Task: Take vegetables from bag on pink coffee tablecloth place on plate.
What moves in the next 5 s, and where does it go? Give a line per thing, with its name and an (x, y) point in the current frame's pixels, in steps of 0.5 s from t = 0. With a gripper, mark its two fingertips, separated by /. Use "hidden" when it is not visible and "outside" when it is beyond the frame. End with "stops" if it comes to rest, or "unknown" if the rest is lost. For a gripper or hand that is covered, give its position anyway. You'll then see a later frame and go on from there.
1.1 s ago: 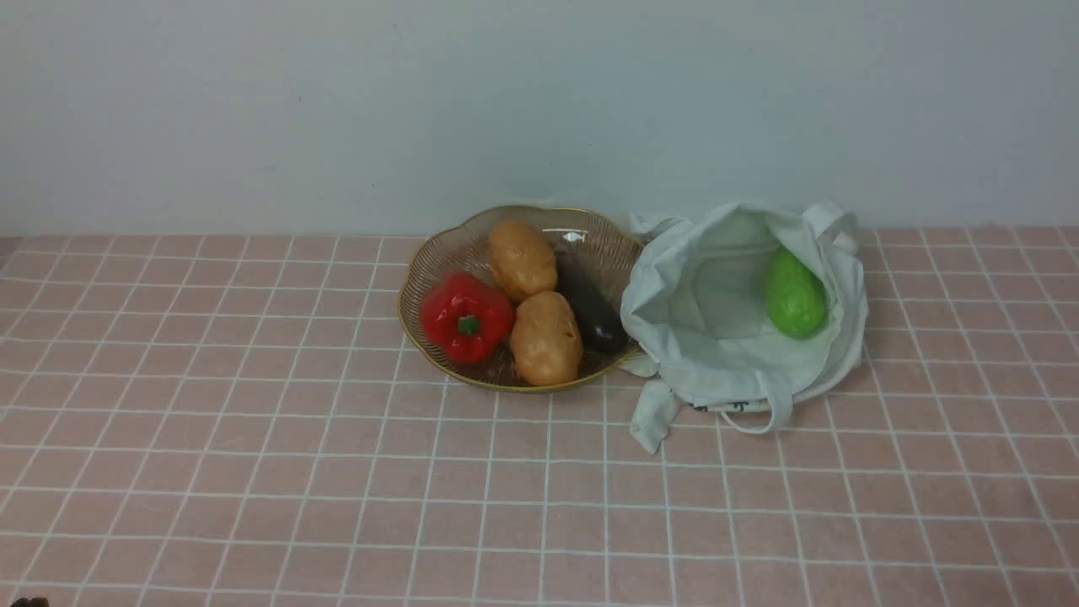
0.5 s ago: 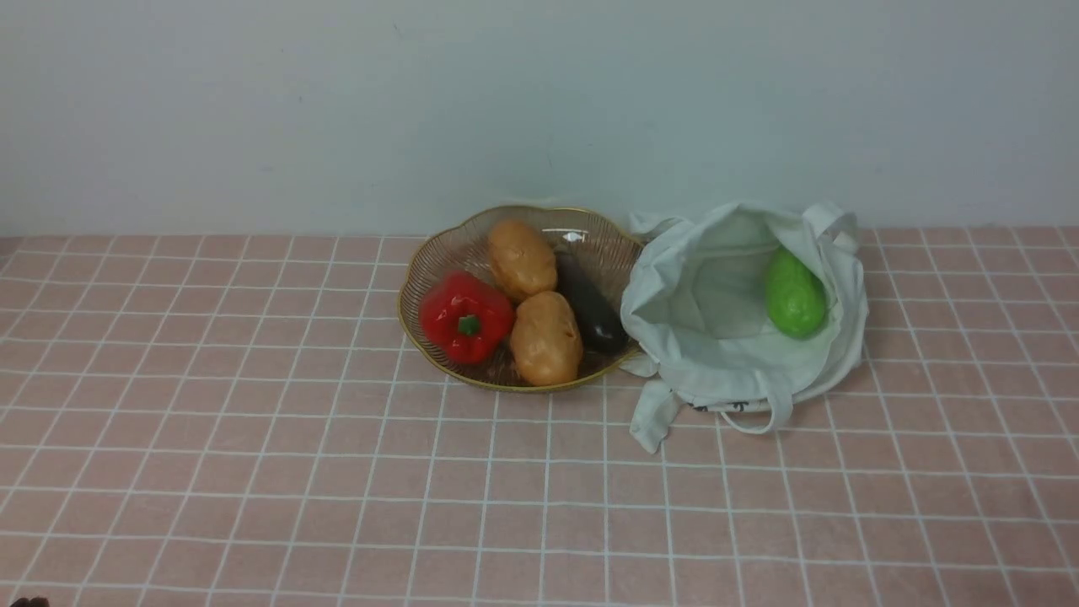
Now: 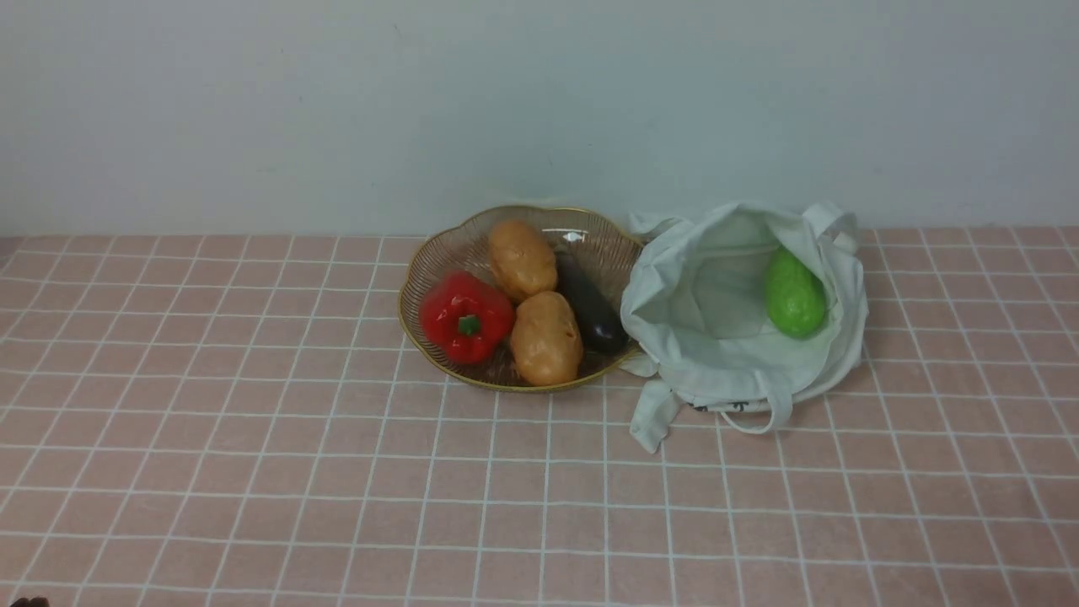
green vegetable: (794, 292) (794, 292) (794, 292) (794, 292) (794, 292) (795, 291) (797, 290) (775, 287) (699, 303) (613, 304) (546, 242)
robot's right gripper: outside outside outside outside (1072, 312)/(1073, 312) (751, 316)/(769, 312) (743, 310)/(801, 300) (758, 310)/(819, 300) (799, 337)/(847, 329) (596, 333)/(641, 315) (541, 289)/(580, 272)

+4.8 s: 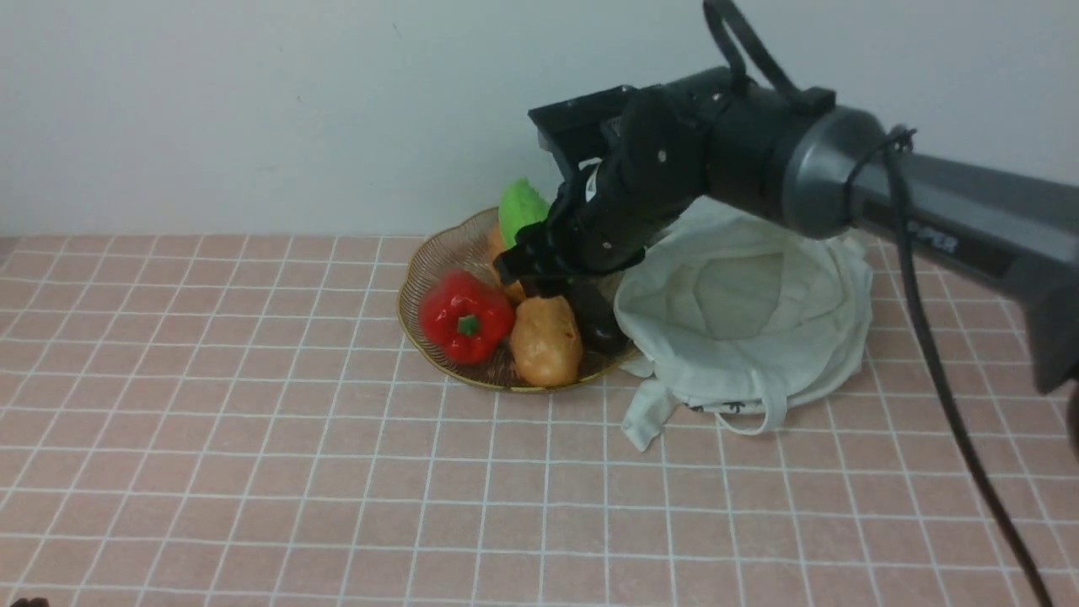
green vegetable: (533, 229) (573, 268) (607, 271) stops
robot's right gripper: (531, 283)/(572, 267) (533, 283)/(597, 254) (547, 74)/(600, 52) (884, 204)/(885, 204) (1060, 464)/(1060, 464) (1004, 605)/(1004, 605) outside outside outside stops

